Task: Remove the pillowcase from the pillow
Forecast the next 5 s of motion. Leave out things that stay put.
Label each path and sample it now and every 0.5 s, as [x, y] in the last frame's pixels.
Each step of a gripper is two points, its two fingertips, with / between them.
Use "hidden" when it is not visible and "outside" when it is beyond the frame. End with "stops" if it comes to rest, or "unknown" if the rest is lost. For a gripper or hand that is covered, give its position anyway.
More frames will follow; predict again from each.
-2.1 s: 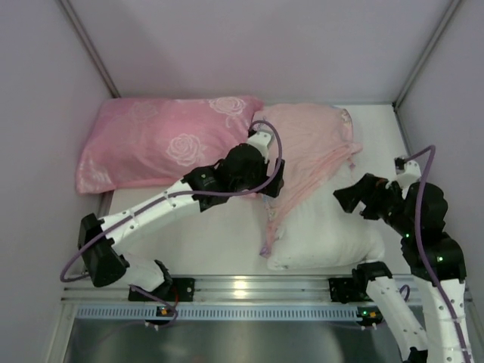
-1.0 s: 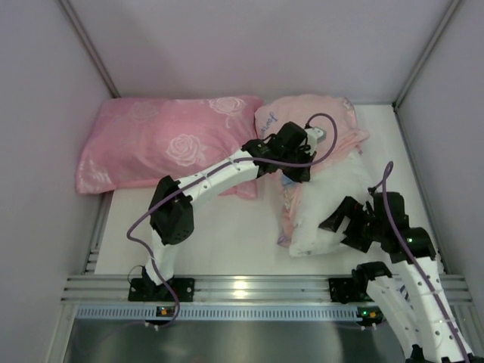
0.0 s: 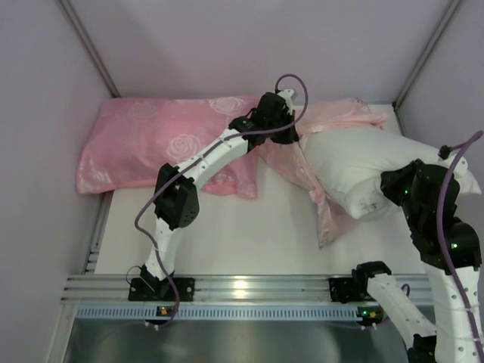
white pillow: [367, 168] [382, 176] [380, 185] [383, 176] [387, 164] [355, 188] [342, 192] [343, 193] [344, 194] [339, 194] [338, 196]
pale pink pillowcase: [314, 157] [316, 164] [309, 175] [311, 170] [314, 164] [294, 160] [288, 158] [291, 161] [292, 162] [285, 154] [281, 141]
robot's left gripper: [296, 140]/[296, 140] [273, 153]/[295, 159] [259, 162]/[278, 168] [283, 162]/[283, 162] [274, 142]/[274, 142] [262, 140]/[262, 140] [253, 146]/[266, 148] [273, 103]/[297, 116] [301, 124]/[315, 140] [284, 128]/[284, 128] [269, 135]/[270, 135]
robot's right gripper: [387, 173]/[388, 175] [412, 184]/[414, 186] [415, 194]/[417, 196] [431, 175]/[434, 176] [469, 165]/[472, 166] outside [407, 149]/[433, 159] [335, 163]/[364, 169] [340, 174]/[366, 180] [338, 170]/[369, 179] [334, 135]/[367, 136]

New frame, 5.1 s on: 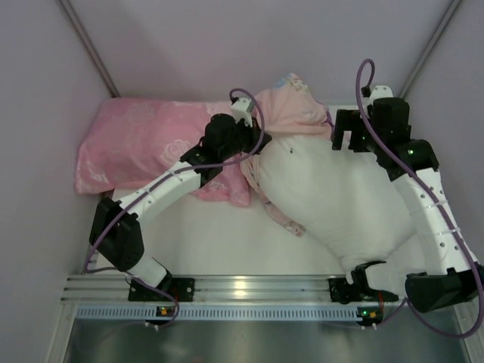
white pillow: [337, 196] [337, 200] [331, 210] [333, 213] [330, 189] [325, 145] [323, 129] [334, 139] [335, 146] [338, 147] [357, 148]
pale pink pillowcase: [281, 139] [277, 143] [269, 155] [267, 162] [264, 149] [262, 141] [272, 164] [271, 178] [268, 184] [271, 187] [275, 180]
pink rose-patterned pillow: [164, 148] [163, 150] [162, 150] [163, 150] [161, 150] [161, 155] [166, 165] [166, 171] stops
robot's left gripper: [269, 136]/[270, 137] [268, 141]/[268, 141] [279, 120]/[292, 128] [306, 140]/[313, 147] [287, 98]/[288, 99] [229, 91]/[229, 91] [244, 123]/[244, 123] [248, 132]/[248, 132] stops
robot's right gripper: [331, 138]/[363, 137] [307, 163]/[322, 159] [302, 175]/[302, 174] [300, 177]/[300, 177] [309, 179]/[309, 179] [334, 192]/[343, 192] [292, 106]/[323, 99] [273, 144]/[292, 128] [270, 160]/[286, 144] [286, 149]/[287, 149] [336, 130]/[337, 130]

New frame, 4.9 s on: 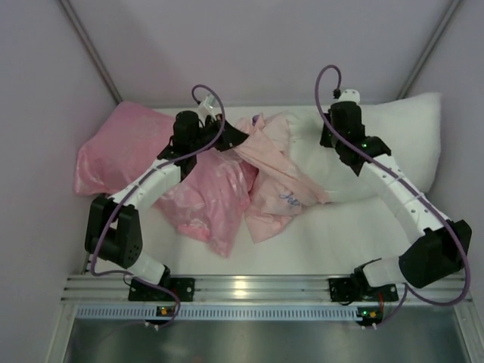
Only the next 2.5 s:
white pillow: [355, 150] [367, 137] [371, 107] [390, 133] [395, 153] [398, 153]
pale pink pillowcase: [275, 179] [273, 184] [274, 181] [283, 173] [289, 178] [289, 178]
robot's left gripper: [248, 136]/[248, 136] [237, 128]/[237, 128] [236, 115]/[237, 115] [280, 104]/[281, 103] [252, 119]/[274, 113] [248, 189]/[271, 190]
robot's right gripper: [327, 133]/[328, 133] [382, 121]/[383, 122] [433, 74]/[435, 75] [436, 75]/[437, 76] [392, 108]/[423, 121] [329, 181]/[358, 187]

